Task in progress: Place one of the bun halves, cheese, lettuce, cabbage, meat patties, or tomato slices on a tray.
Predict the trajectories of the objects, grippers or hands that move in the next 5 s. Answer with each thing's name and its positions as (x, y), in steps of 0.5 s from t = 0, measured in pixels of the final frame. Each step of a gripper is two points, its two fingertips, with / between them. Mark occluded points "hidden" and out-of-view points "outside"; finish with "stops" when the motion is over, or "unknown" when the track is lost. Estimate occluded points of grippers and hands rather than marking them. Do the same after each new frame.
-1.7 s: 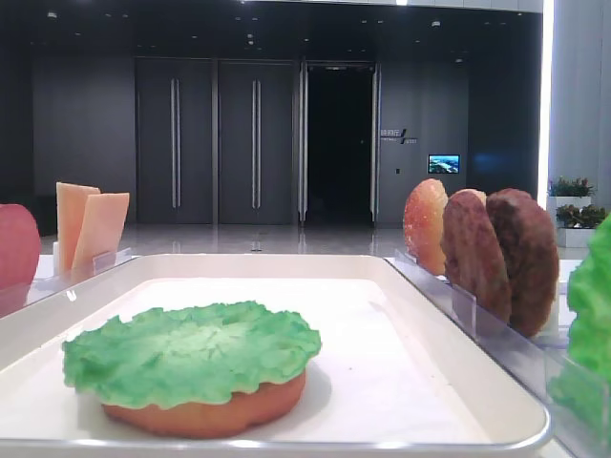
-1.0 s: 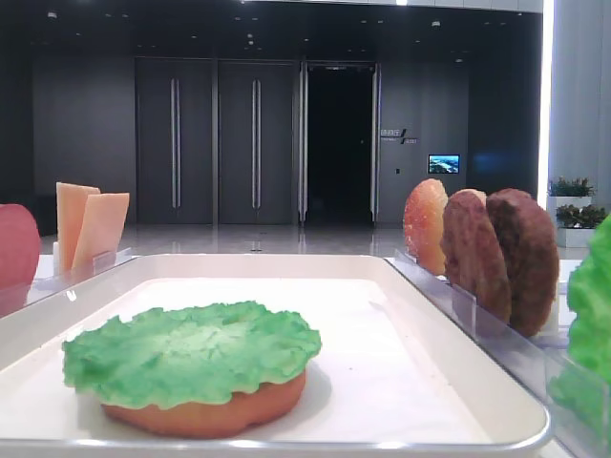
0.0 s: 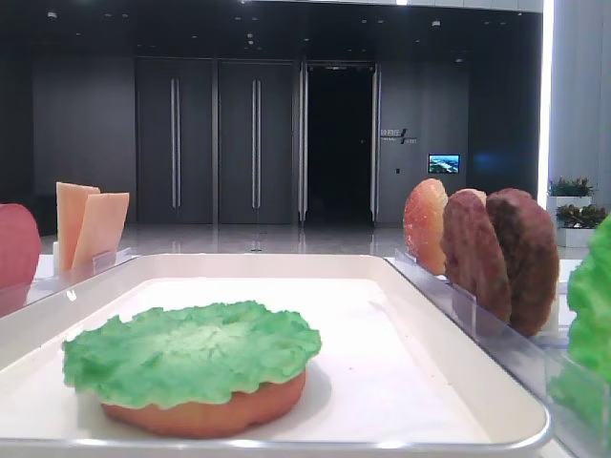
robot's left gripper: outside outside outside outside outside outside outside outside outside outside/(14, 174) outside/(32, 206)

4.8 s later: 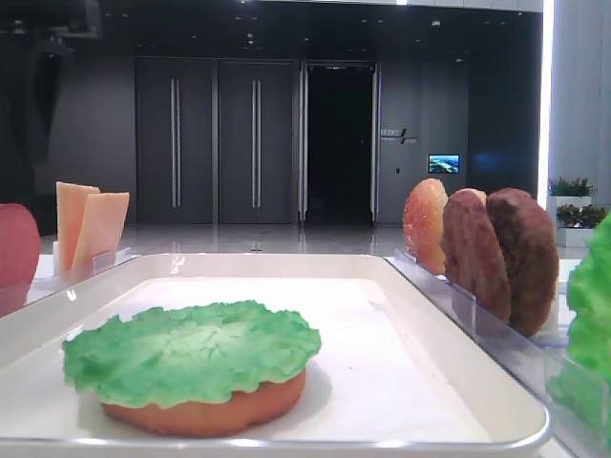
red tomato slice: (3, 266) (3, 266) (3, 266) (3, 266) (3, 266) (4, 265) (4, 264) (19, 215) (79, 152) (164, 120) (196, 147)
robot's left gripper: outside/(23, 191) outside/(53, 217) outside/(59, 242) outside/(50, 256) outside/(36, 256) outside/(8, 256) outside/(0, 257) (1, 211)/(11, 211) (59, 147)/(69, 144) (155, 106)/(164, 100) (190, 132)/(199, 122)

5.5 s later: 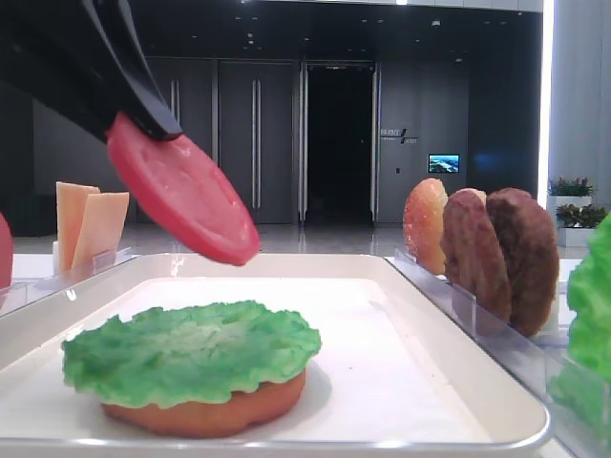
red tomato slice: (182, 188) (214, 228) (214, 264) (212, 273) (212, 275) (202, 284) (187, 300) (176, 315) (170, 329) (165, 339) (165, 339)
robot's left gripper: (167, 177)/(177, 168) (201, 213)/(210, 204) (201, 250)/(210, 241) (200, 259)/(210, 251) (200, 259)/(210, 251) (199, 261)/(211, 249) (167, 287)/(219, 242) (92, 318)/(170, 272) (62, 253)/(133, 229) outside/(59, 178) outside

